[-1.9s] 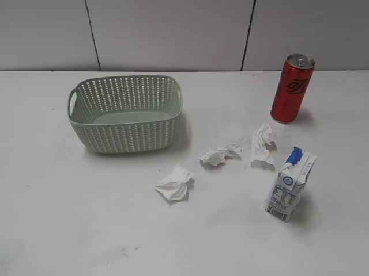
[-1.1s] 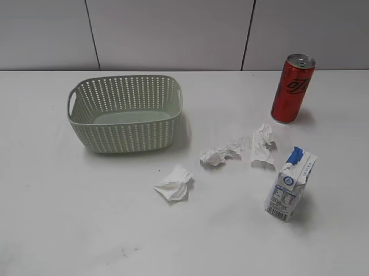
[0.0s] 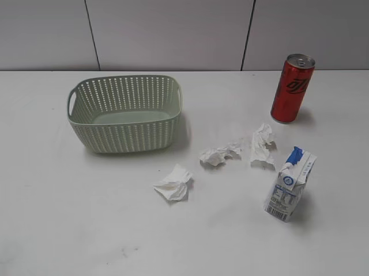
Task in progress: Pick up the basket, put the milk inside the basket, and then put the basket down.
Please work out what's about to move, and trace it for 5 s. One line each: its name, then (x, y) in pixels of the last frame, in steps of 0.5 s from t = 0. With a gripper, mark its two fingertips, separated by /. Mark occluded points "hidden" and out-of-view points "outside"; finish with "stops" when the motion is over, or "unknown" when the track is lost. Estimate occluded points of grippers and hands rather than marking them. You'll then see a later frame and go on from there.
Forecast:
green plastic basket: (125, 114) (125, 114) (125, 114) (125, 114) (125, 114) (126, 115) (127, 106) (132, 99) (136, 111) (128, 122) (121, 131)
robot's left gripper: outside outside outside/(19, 64) (48, 77)/(75, 77) (62, 106)/(88, 106) (72, 115)/(88, 114) (79, 109)/(79, 109) (82, 90)/(82, 90) (78, 126)/(78, 126) (71, 132)/(71, 132) (66, 129)/(66, 129)
robot's right gripper: outside outside outside outside outside outside outside outside outside outside (343, 175)/outside

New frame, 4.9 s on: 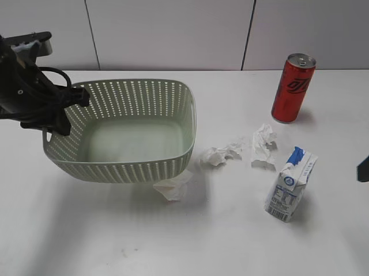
green plastic basket: (122, 131) (120, 131) (119, 131) (121, 132) (128, 134) (144, 135) (143, 140) (138, 145) (136, 146) (139, 139) (142, 132)
blue and white milk carton: (290, 184) (290, 184) (290, 184) (293, 174) (301, 146) (259, 63) (194, 89) (171, 125) (167, 139) (170, 131) (173, 124)
robot's left gripper: (66, 130)/(66, 130) (64, 127)/(64, 127) (64, 127)/(64, 127) (64, 127)/(64, 127) (68, 128)/(68, 128) (93, 138)/(93, 138) (88, 140)/(88, 140) (85, 136)/(85, 136) (81, 138)/(81, 138) (83, 124)/(83, 124) (86, 128)/(86, 128)
robot's right gripper: outside (292, 152)/(334, 168) (273, 174)/(315, 183) (281, 182)/(301, 186) (294, 159)/(314, 160) (268, 32)/(287, 34) (178, 91)/(195, 87) (168, 126)/(183, 122) (148, 114)/(183, 104) (199, 59)/(235, 50) (339, 100)/outside

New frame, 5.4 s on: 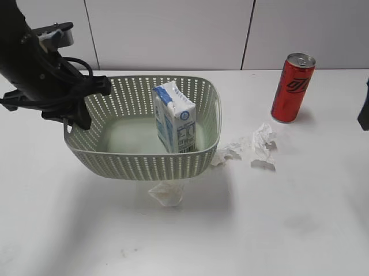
green plastic basket: (144, 127) (144, 116) (147, 109) (153, 113) (155, 118) stops
blue and white milk carton: (175, 119) (171, 107) (172, 100) (175, 104) (176, 109) stops
robot's left gripper: (86, 124)/(86, 124) (83, 103)/(83, 103) (98, 110)/(98, 110) (106, 119)/(106, 119) (103, 116)/(114, 114) (66, 91)/(101, 84) outside/(7, 97) outside outside outside outside
robot's right gripper: (367, 125)/outside outside outside outside stops

